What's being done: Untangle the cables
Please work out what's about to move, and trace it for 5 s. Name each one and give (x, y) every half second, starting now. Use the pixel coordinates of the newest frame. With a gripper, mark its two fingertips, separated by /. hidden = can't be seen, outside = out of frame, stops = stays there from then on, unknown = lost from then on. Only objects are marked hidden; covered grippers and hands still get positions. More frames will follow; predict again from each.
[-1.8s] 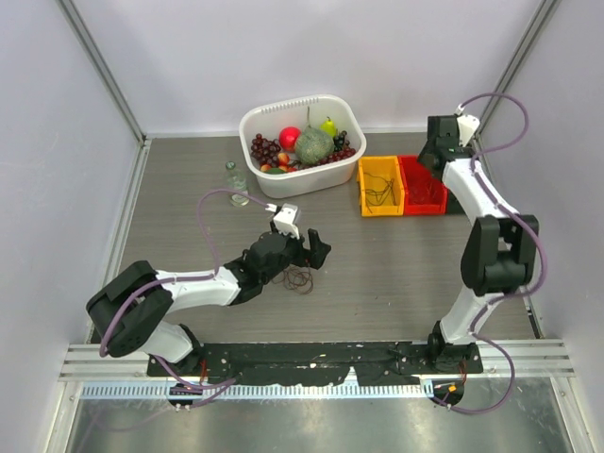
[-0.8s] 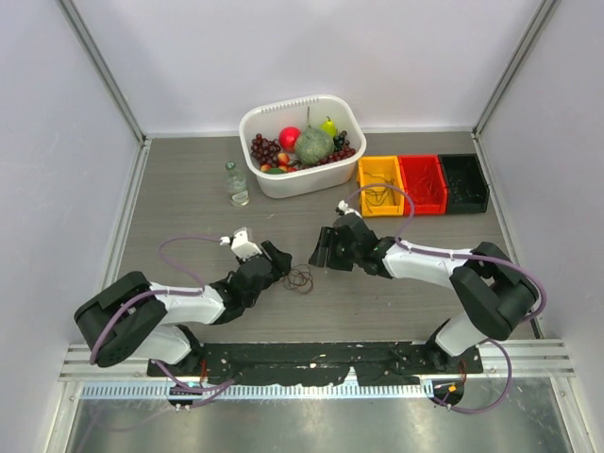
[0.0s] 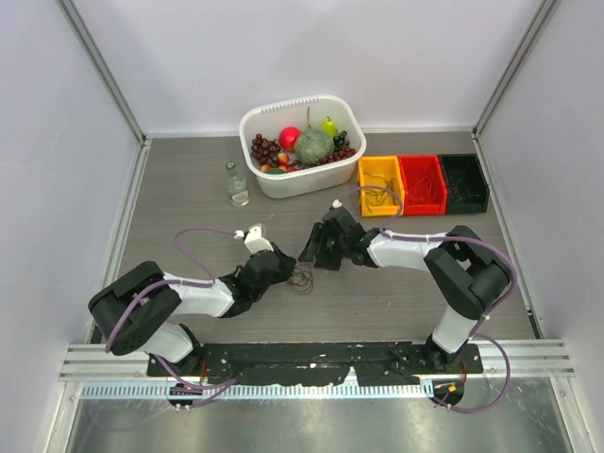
thin brown cable: (299, 279) (292, 271) (282, 262) (282, 273) (285, 280) (332, 264) (379, 249) (326, 277) (309, 287) (319, 288) (319, 281)
robot's left gripper: (293, 259)/(294, 259) (289, 259)/(289, 259) (266, 239)/(266, 239) (275, 249)/(276, 249) (281, 255)/(282, 255) (249, 243)/(250, 243) (201, 245)/(202, 244) (277, 261)/(299, 266) (302, 269)/(317, 277) (311, 267)/(311, 267) (310, 263)/(311, 263)
robot's right gripper: (300, 260)/(315, 266) (309, 268)/(310, 268) (311, 257)/(321, 256) (300, 267)/(308, 259) (293, 269)/(296, 265) (339, 241)/(339, 241) (389, 233)/(389, 233) (335, 250)/(335, 250) (323, 257)/(323, 257) (324, 257)/(326, 255) (323, 278)/(335, 272)

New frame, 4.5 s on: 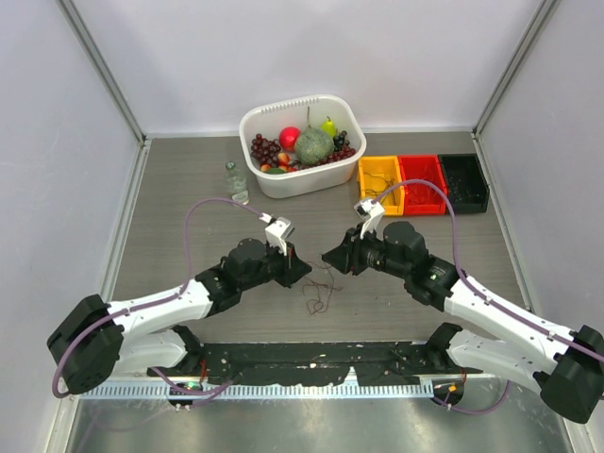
thin brown cable: (321, 288) (319, 280) (319, 275) (317, 262) (312, 258) (307, 261) (305, 263) (304, 265) (305, 264) (304, 251) (297, 243)
robot's left gripper: (310, 267)/(311, 267) (310, 263)/(310, 263) (312, 264)/(312, 264) (283, 249)/(284, 249) (280, 248)/(280, 248) (285, 249)/(285, 249) (281, 241)/(281, 241) (286, 242)/(286, 242) (291, 241)/(291, 241) (286, 232)/(286, 232) (239, 229)/(240, 229)
robot's right gripper: (323, 257)/(328, 254) (324, 279)/(336, 273) (322, 269)/(329, 267) (368, 242)/(368, 242) (371, 230)/(374, 231) (377, 236)/(392, 238) (329, 260)/(343, 253) (321, 265)/(333, 260) (314, 258)/(324, 256) (333, 243)/(335, 243) (384, 222)/(391, 225)

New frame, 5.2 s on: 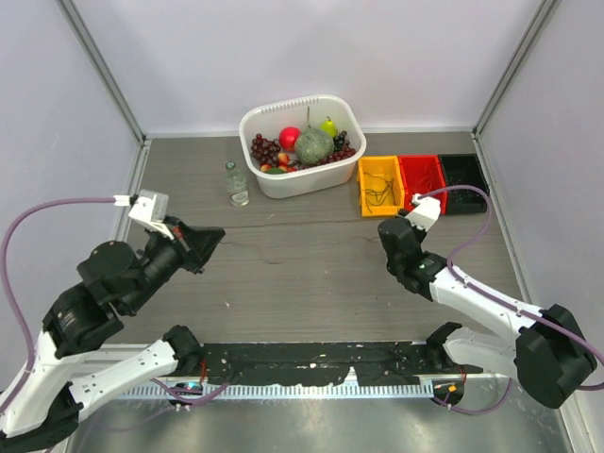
thin brown cable: (293, 243) (302, 242) (328, 259) (332, 261) (333, 263) (332, 264) (322, 261) (311, 255) (304, 256) (302, 248) (338, 227)
robot's left gripper: (225, 228)/(225, 228) (254, 234)/(255, 234) (304, 247)/(304, 248) (300, 254)/(322, 259) (265, 258)/(290, 263) (265, 255)/(289, 259) (266, 254)/(290, 258) (266, 254)/(290, 258) (265, 253)/(288, 257) (248, 249)/(268, 249) (246, 248)/(265, 247)
robot's right gripper: (400, 224)/(409, 228) (366, 240)/(376, 241) (343, 256)/(362, 256) (357, 241)/(377, 245) (318, 266)/(341, 265) (303, 270)/(323, 266) (311, 269)/(312, 269) (307, 252)/(312, 251) (292, 269)/(309, 262) (289, 266)/(293, 263) (314, 235)/(314, 235)

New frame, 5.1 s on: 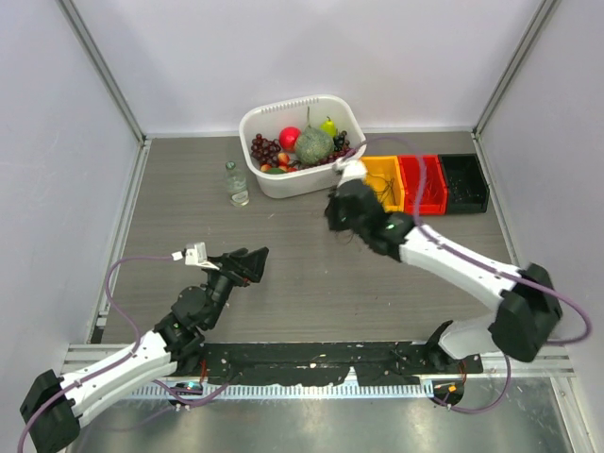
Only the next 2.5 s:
thin brown cable: (342, 225) (379, 185) stops
robot's right gripper: (327, 213)/(328, 213) (367, 164)/(367, 164) (370, 169)/(371, 169) (371, 165)/(371, 165) (371, 176)/(388, 181) (378, 207)/(405, 212)

